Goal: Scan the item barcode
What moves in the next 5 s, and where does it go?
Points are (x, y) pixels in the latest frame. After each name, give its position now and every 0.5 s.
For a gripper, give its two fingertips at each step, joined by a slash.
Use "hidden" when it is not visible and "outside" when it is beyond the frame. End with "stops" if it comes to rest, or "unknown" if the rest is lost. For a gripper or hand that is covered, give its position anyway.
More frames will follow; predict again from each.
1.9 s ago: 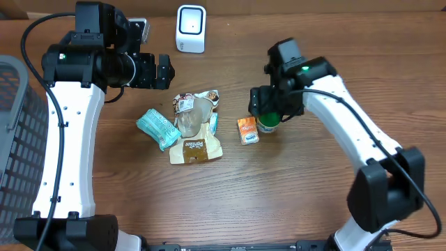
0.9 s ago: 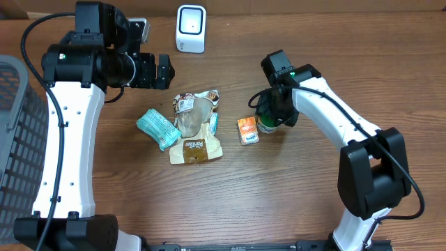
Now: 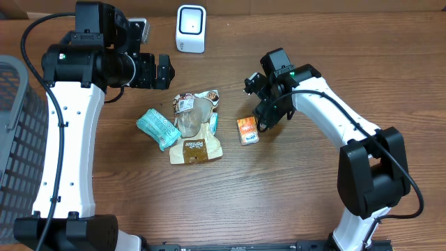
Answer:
jar with green lid: hidden (268, 118) (267, 118) (266, 114) (263, 90) (261, 72) (256, 74) (230, 72) hidden (199, 8) (198, 8)
robot's left gripper: (138, 73)/(174, 73) (138, 73)/(174, 73) (138, 73)/(174, 73) (138, 73)/(174, 73) (138, 73)/(174, 73) (138, 73)/(174, 73) (131, 74)/(167, 73) (82, 85)/(118, 74) stops
robot's right gripper: (261, 121)/(275, 105) (253, 116)/(274, 101) (259, 116)/(277, 107) (258, 119)/(274, 112) (249, 83)/(262, 81) (268, 65)/(273, 68) (264, 70)/(270, 71) (234, 68)/(244, 67) (193, 12)/(214, 4) (195, 21)/(206, 7) (194, 22)/(203, 8)

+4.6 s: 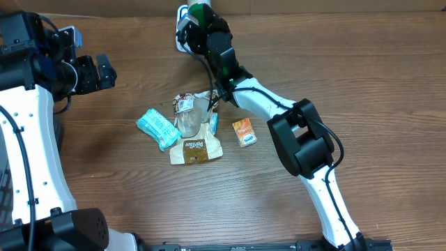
jar with green lid: (199, 8) (197, 7) (196, 6) (246, 42) (302, 88) (325, 112) (328, 119) stops
small orange packet: (245, 132) (245, 132) (245, 132) (245, 132) (245, 132) (245, 132) (245, 132) (245, 132) (246, 130) (251, 123) (261, 107)
robot's right gripper: (195, 22)/(205, 8) (193, 21)/(202, 6) (192, 22)/(203, 7) (224, 30)/(245, 20) (302, 85)/(323, 90) (325, 107)/(343, 115) (319, 101)/(349, 112) (258, 102)/(273, 102) (234, 147)/(235, 147) (261, 125)/(262, 125) (267, 83)/(268, 83)

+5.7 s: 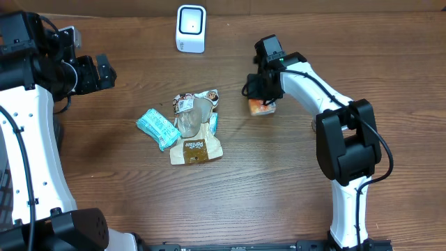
small orange packet: (262, 104) (264, 116) (264, 116) (264, 116) (262, 113) (261, 111) (264, 96) (267, 80) (263, 82) hidden (201, 7)
robot's right gripper: (253, 96)/(254, 96) (253, 118)/(255, 118) (277, 99)/(289, 102) (268, 126)/(278, 129) (267, 122)/(270, 124) (260, 124)/(260, 124) (273, 85)/(273, 85) (280, 82)/(280, 82) (266, 81)/(266, 81) (224, 9)/(224, 9) (211, 14)/(211, 14)

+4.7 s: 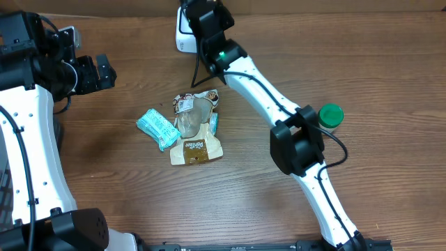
small orange packet: hidden (199, 9) (199, 15) (228, 29) (256, 42) (282, 91) (294, 111) (299, 112) stops
robot's right gripper: (214, 6)/(214, 6) (209, 20)/(209, 20) (208, 20)/(208, 20) (210, 24)/(210, 24) (259, 51)/(259, 51) (281, 108)/(281, 108) (288, 107)/(307, 111) (225, 116)/(248, 119) (201, 133)/(225, 136) (195, 141)/(210, 144) (202, 143)/(203, 143)

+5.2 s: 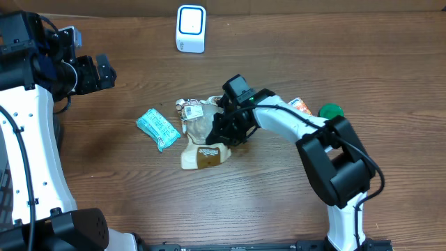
beige and brown snack pouch: (204, 132) (204, 121) (204, 116) (205, 124) (208, 131) (206, 134) (200, 122) (196, 102) (202, 66) (222, 13) (221, 5)
robot's right gripper: (210, 143)/(210, 144) (215, 124)/(216, 123) (212, 130)/(213, 129) (211, 136)/(212, 136) (214, 141)/(225, 144) (207, 147)/(219, 149) (212, 142)/(212, 142) (205, 119)/(205, 119) (212, 92)/(212, 92) outside (230, 10)/(230, 10)

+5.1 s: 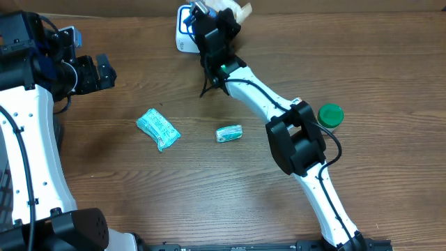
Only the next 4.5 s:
beige and brown snack pouch: (220, 6) (220, 8) (226, 10) (296, 29) (322, 75) (315, 94) stops
robot's right gripper: (230, 14)/(230, 14) (231, 15)/(231, 15) (237, 17)/(237, 17) (302, 47)/(302, 47) (329, 80)/(330, 81) (322, 85)/(341, 95) (260, 97)/(281, 85) (239, 129)/(252, 108) (233, 142)/(241, 121) (233, 132)/(235, 130)

